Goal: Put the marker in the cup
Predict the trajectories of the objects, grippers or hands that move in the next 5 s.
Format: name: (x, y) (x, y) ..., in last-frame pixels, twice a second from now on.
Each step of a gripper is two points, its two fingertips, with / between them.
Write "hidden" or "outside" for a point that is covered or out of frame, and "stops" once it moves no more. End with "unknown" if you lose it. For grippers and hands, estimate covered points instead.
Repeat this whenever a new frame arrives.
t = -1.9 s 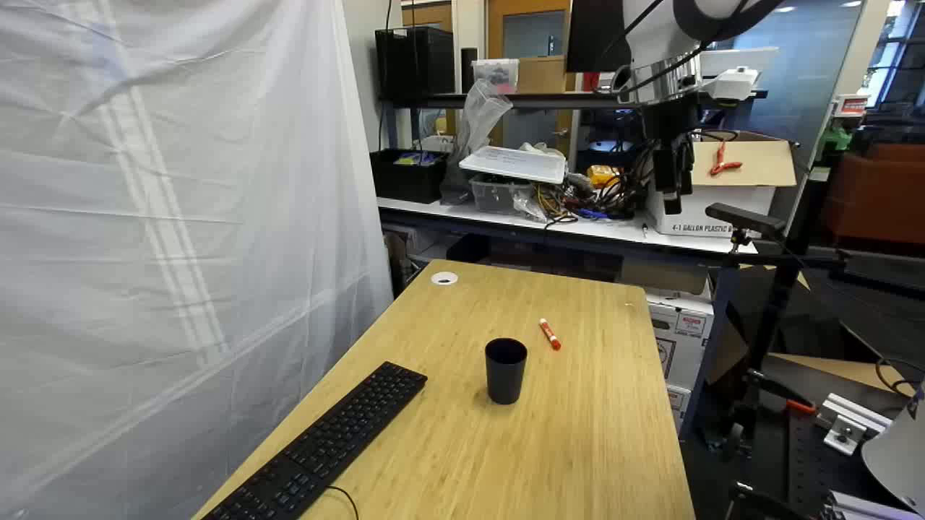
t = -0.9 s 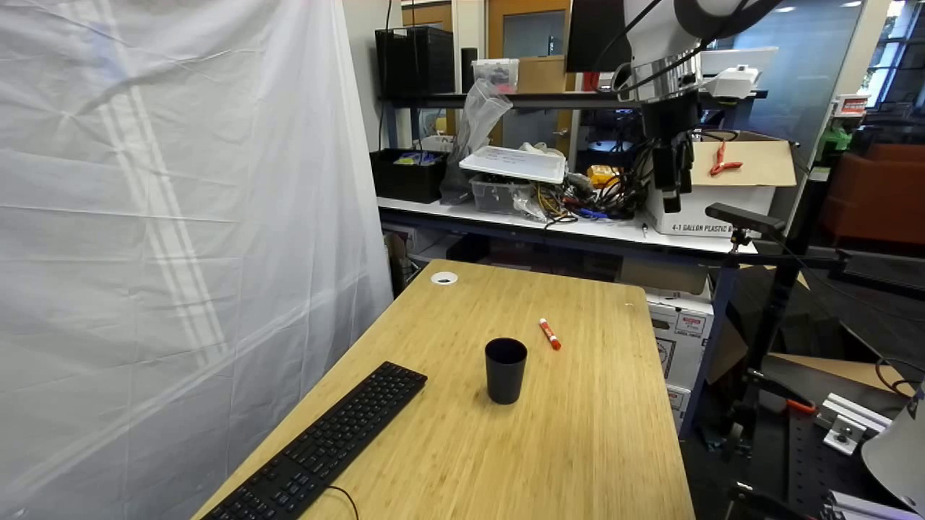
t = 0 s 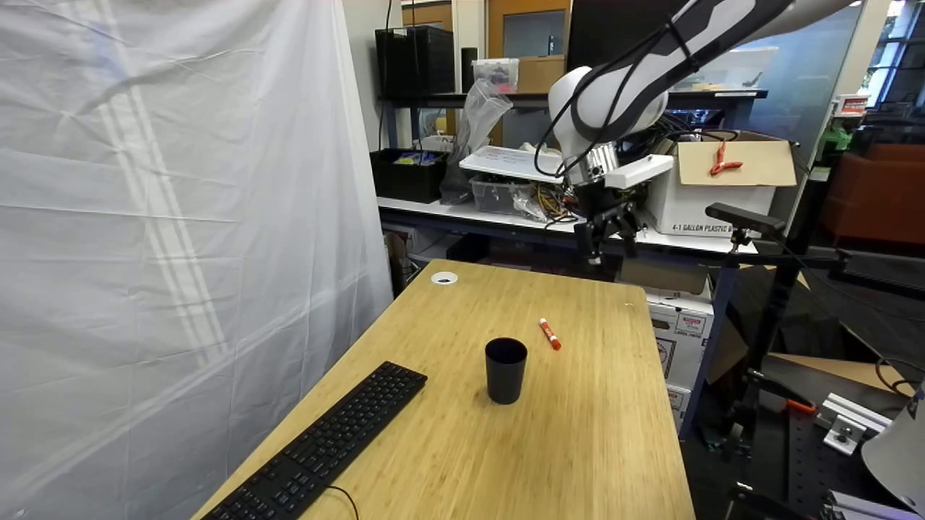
red and white marker: (549, 334) (549, 334) (549, 334) (549, 334) (549, 334) (549, 334) (549, 334) (549, 334) (545, 335) (542, 334) (534, 311)
gripper: (631, 258)/(604, 274) (625, 288)/(589, 299) (591, 298)/(556, 306) (576, 302)/(544, 309) (572, 311)/(541, 318) (567, 319)/(537, 326) (563, 322)/(533, 330) (560, 325)/(531, 332) (545, 329)/(532, 332) (542, 330)/(536, 331) (533, 308)/(526, 309)

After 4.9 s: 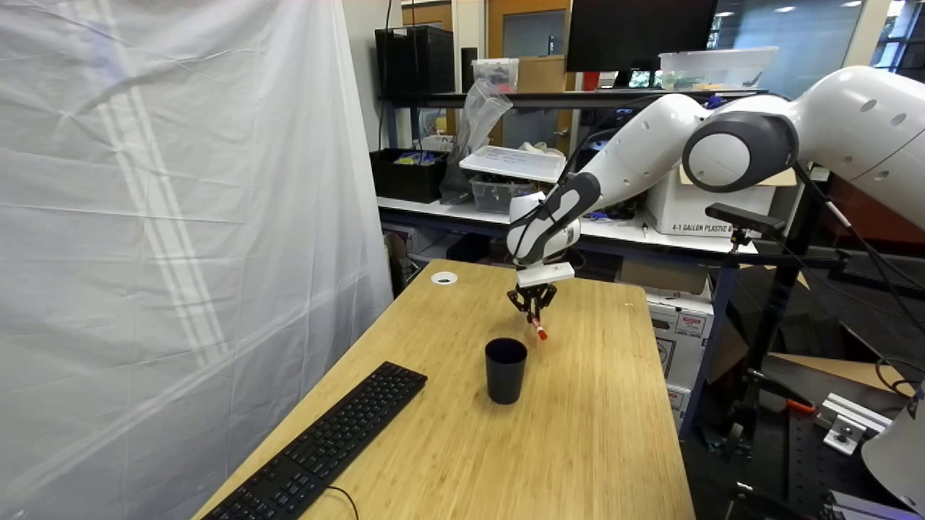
red and white marker: (538, 325) (523, 273) (513, 264) (503, 257) (493, 250) (490, 255) (489, 269) (499, 287) (506, 295) stops
gripper: (538, 321)/(532, 322) (523, 268)/(516, 270) (532, 238)/(524, 240) (527, 226)/(519, 229) (494, 238)/(487, 242) (494, 247)/(486, 250) (489, 250)/(481, 252) (504, 270)/(495, 273) stops

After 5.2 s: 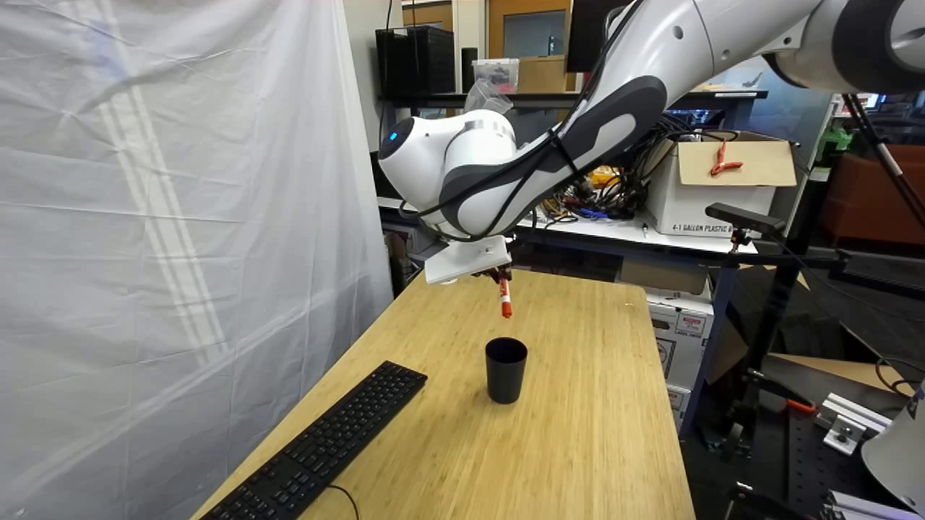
red and white marker: (504, 295) (507, 301) (525, 316) (531, 320) hidden hidden hidden hidden hidden hidden hidden
gripper: (507, 276)/(498, 278) (509, 283)/(501, 286) (523, 295)/(515, 299) (528, 297)/(521, 301) (525, 293)/(518, 297) (505, 289)/(498, 293) (492, 304)/(485, 308) (488, 313)/(482, 316) (489, 315)/(482, 319) (491, 319)/(484, 322) (499, 314)/(476, 326)

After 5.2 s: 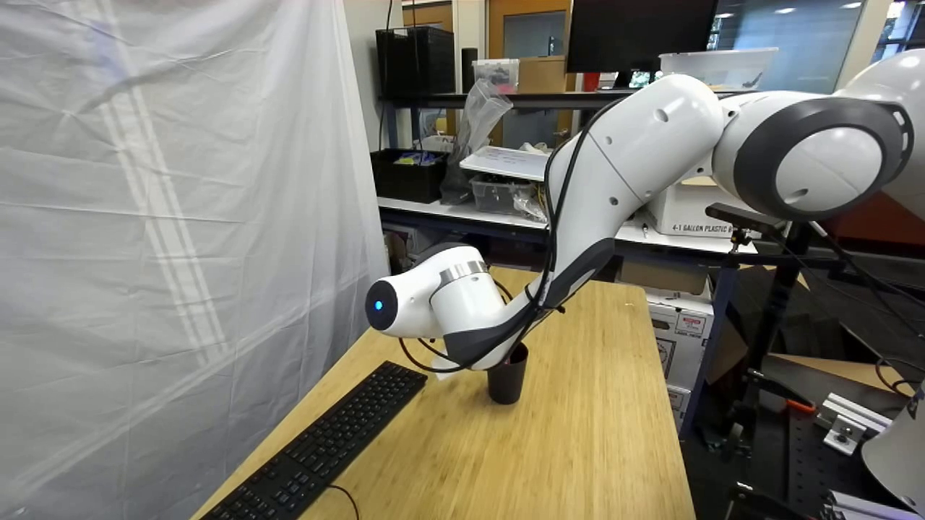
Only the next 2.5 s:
gripper: (499, 310)/(470, 326) (487, 274)/(450, 292) (500, 259)/(458, 276) (525, 265)/(488, 285) (550, 276)/(529, 302) (553, 283)/(540, 308)

